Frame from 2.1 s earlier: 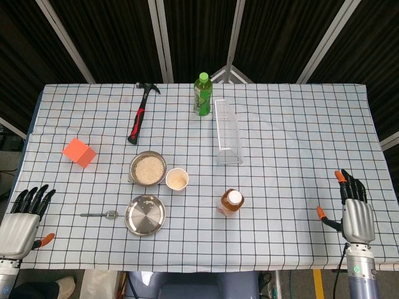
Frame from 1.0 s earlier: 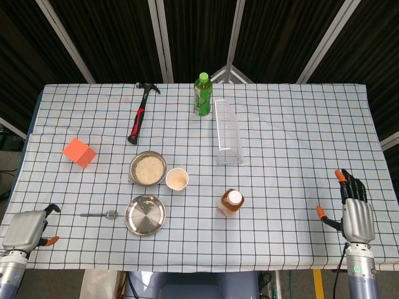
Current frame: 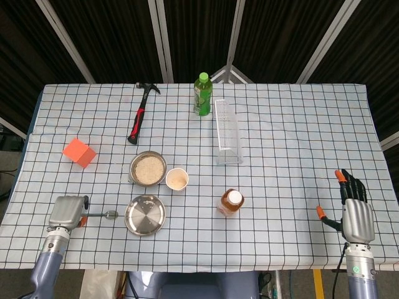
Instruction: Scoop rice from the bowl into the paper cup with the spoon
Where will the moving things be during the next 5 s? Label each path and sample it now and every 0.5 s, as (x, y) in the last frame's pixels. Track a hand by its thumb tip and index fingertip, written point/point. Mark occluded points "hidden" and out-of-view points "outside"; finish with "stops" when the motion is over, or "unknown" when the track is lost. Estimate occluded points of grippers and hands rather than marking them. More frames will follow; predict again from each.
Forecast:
metal spoon: (100, 215) (100, 215) (100, 215) (100, 215) (99, 215) (100, 206) (105, 185) (116, 171) (125, 163) (129, 162) (133, 161)
left robot hand: (85, 217)/(87, 209) (90, 219)/(90, 211) (90, 217)/(91, 212) (90, 217)/(90, 212) (90, 216)/(90, 211) (91, 206)/(91, 202) (95, 185)/(95, 181) (106, 171)/(106, 166) (117, 162)/(118, 157) (122, 158)/(124, 153) (127, 156)/(129, 152)
right robot hand: (319, 207)/(337, 171) (319, 207)/(337, 171) (319, 207)/(337, 171) (318, 207)/(337, 171) (318, 207)/(337, 171) (318, 207)/(338, 171) (320, 207)/(339, 171) (321, 207)/(342, 171) (322, 205)/(344, 170) stops

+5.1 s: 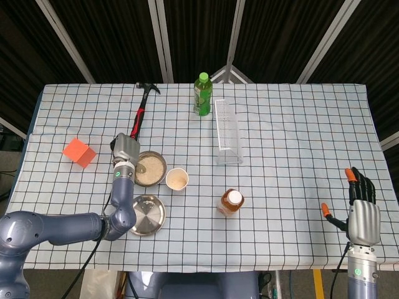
metal spoon: (134, 161) (142, 164) (142, 168) (143, 168) (142, 169) (137, 168) (136, 164) (145, 165) (158, 169) (165, 167) (171, 166)
left robot hand: (128, 156)/(130, 152) (135, 159)/(137, 154) (134, 163)/(137, 158) (133, 166)/(135, 162) (132, 169)/(133, 164) (128, 168)/(128, 164) (126, 165)/(127, 160) (135, 164)/(137, 160) (148, 166)/(150, 162) (158, 163)/(161, 159) (165, 160)/(169, 157)

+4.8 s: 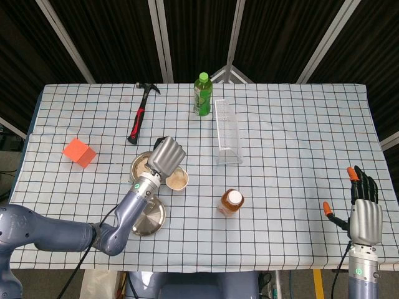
metal spoon: (170, 167) (172, 165) (175, 164) (176, 163) (177, 164) (176, 166) (173, 166) (166, 164) (139, 177) (118, 203) (130, 212)
left robot hand: (164, 162)/(168, 158) (166, 158)/(171, 156) (167, 152)/(174, 155) (173, 152)/(177, 156) (176, 154)/(180, 158) (174, 156)/(178, 160) (171, 156)/(175, 160) (160, 155)/(165, 156) (130, 172)/(132, 168) (107, 200)/(109, 196) (120, 209)/(122, 205)

